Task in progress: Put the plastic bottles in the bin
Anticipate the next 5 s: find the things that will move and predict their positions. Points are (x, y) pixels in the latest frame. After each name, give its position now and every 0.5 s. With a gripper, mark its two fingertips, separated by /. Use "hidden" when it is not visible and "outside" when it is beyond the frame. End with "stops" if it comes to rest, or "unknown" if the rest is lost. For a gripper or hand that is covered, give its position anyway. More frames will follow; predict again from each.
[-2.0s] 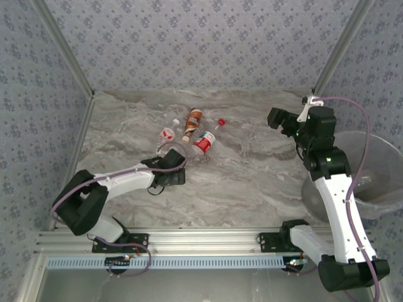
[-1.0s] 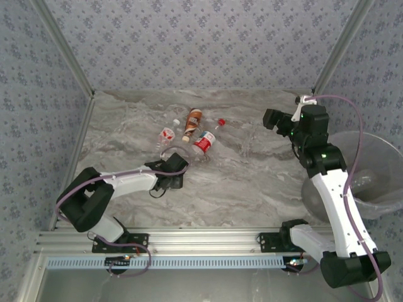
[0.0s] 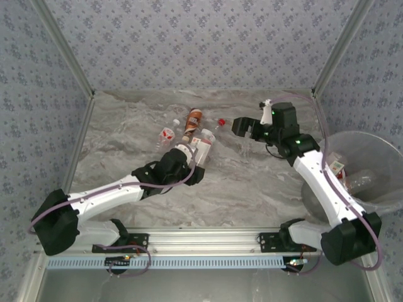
square bottle with white label: (201, 148) (208, 142) (211, 141) (212, 140) (218, 136) (245, 130) hidden hidden hidden hidden hidden
robot's left gripper: (189, 164)/(202, 169) (197, 155)/(209, 161) (198, 153)/(211, 160) (198, 152)/(211, 159) (195, 147)/(215, 156) (161, 140)/(181, 139) (144, 152)/(163, 143) (146, 156)/(164, 146) stops
robot's right gripper: (234, 124)/(253, 129) (211, 127)/(226, 132) (206, 128)/(218, 132) (206, 129)/(213, 131) (212, 126)/(220, 128) (242, 120)/(252, 122) (288, 115)/(301, 116) (332, 114)/(349, 118) (369, 124)/(385, 133) (367, 135)/(380, 146) (359, 133)/(381, 158)

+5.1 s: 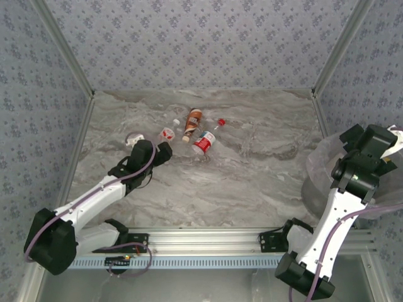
clear water bottle with white cap: (166, 137) (166, 137) (166, 137) (167, 137) (167, 137) (168, 137) (169, 137) (167, 135) (181, 130) (192, 133) (198, 135)
robot's left gripper: (146, 157)/(165, 147) (143, 156)/(161, 145) (142, 151)/(161, 143) (142, 151)/(163, 149) (147, 151)/(166, 153) (152, 153)/(167, 155) (154, 155)/(167, 157) (155, 156)/(166, 158) (168, 151)/(179, 155) (182, 153)/(193, 156) (187, 156)/(198, 160)
robot's right gripper: (360, 133)/(381, 159) (358, 131)/(379, 156) (319, 114)/(342, 129) (263, 116)/(287, 118) (224, 131)/(246, 126) (226, 130)/(249, 124) (228, 129)/(251, 123) (229, 127)/(252, 123) (212, 127)/(232, 132) (196, 112)/(212, 118) (198, 112)/(206, 115)

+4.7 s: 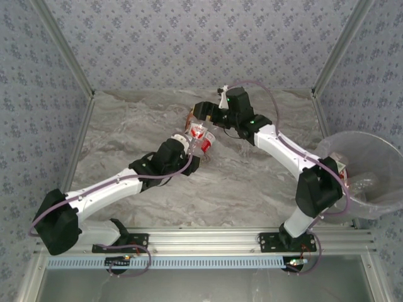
clear water bottle with white cap: (196, 135) (198, 135) (201, 135) (208, 137) (227, 133) (261, 131) hidden hidden hidden (380, 166) (369, 164)
robot's left gripper: (187, 155)/(197, 158) (188, 156)/(198, 160) (187, 154)/(203, 161) (179, 141)/(200, 148) (163, 142)/(184, 142) (163, 143)/(182, 140) (164, 144)/(184, 141) (166, 146)/(186, 143) (167, 143)/(187, 140) stops
robot's right gripper: (194, 110)/(208, 116) (200, 113)/(205, 115) (203, 111)/(208, 113) (210, 113)/(216, 114) (231, 107)/(237, 108) (270, 105)/(278, 105) (313, 106)/(323, 107) (373, 111)/(385, 116) outside (397, 130)/outside (375, 129)/(385, 131)

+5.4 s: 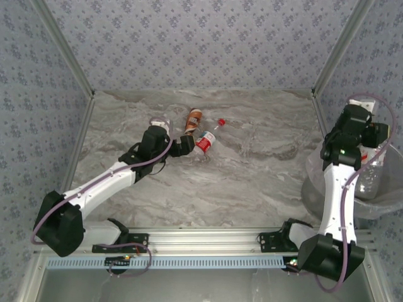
clear water bottle with white cap: (372, 164) (366, 168) (361, 172) stops
robot's left gripper: (171, 142)/(191, 140) (174, 140)/(193, 137) (174, 141)/(194, 138) (170, 144)/(191, 141) (169, 147)/(189, 145) (169, 153)/(190, 150) (155, 158)/(177, 152) (149, 162)/(171, 155) stops
robot's right gripper: (374, 128)/(384, 129) (360, 134)/(381, 136) (338, 115)/(372, 118) (301, 108)/(330, 115) (252, 112)/(275, 116) (224, 119)/(246, 126) (205, 127)/(225, 136) (199, 134)/(218, 144) (202, 140)/(221, 147) (207, 142)/(224, 148) (209, 143)/(223, 147)

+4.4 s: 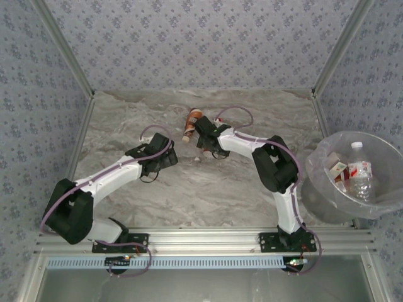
clear water bottle with red cap: (210, 140) (212, 139) (213, 139) (218, 135) (224, 129) (246, 123) (268, 116) (310, 123) (352, 129) (361, 139) hidden
robot's left gripper: (149, 164)/(170, 157) (149, 164)/(170, 157) (149, 164)/(170, 157) (153, 163)/(174, 156) (154, 162)/(174, 154) (155, 162)/(175, 154) (158, 160)/(177, 152) (160, 160)/(180, 153) (162, 160)/(182, 152) stops
robot's right gripper: (206, 143)/(224, 149) (208, 142)/(224, 148) (210, 143)/(220, 146) (212, 140)/(222, 143) (217, 133)/(227, 136) (226, 120)/(236, 123) (259, 118)/(270, 121) (299, 121)/(312, 126) (339, 132)/(352, 140) (351, 142)/(364, 151) (341, 139)/(368, 157)

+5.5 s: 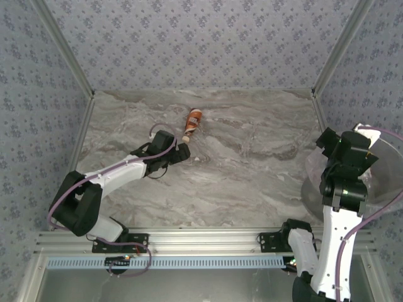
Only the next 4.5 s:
brown coffee bottle: (192, 124) (192, 124) (192, 124) (192, 124) (192, 124) (193, 124) (194, 126) (203, 124) (211, 126) (214, 129)
robot's left gripper: (166, 159)/(185, 151) (168, 157)/(188, 150) (174, 151)/(193, 146) (174, 137)/(194, 140) (179, 137)/(194, 139) (182, 136)/(189, 137) (183, 141)/(190, 142) (194, 142)/(201, 144) (204, 142)/(210, 145) (210, 146)/(215, 149)
robot's right gripper: (334, 133)/(362, 151) (296, 122)/(323, 129) (261, 127)/(286, 125) (261, 130)/(287, 127) (261, 130)/(287, 127) (261, 131)/(287, 128) (258, 129)/(283, 129) (253, 125)/(275, 130) (233, 117)/(248, 124) (217, 119)/(230, 124)

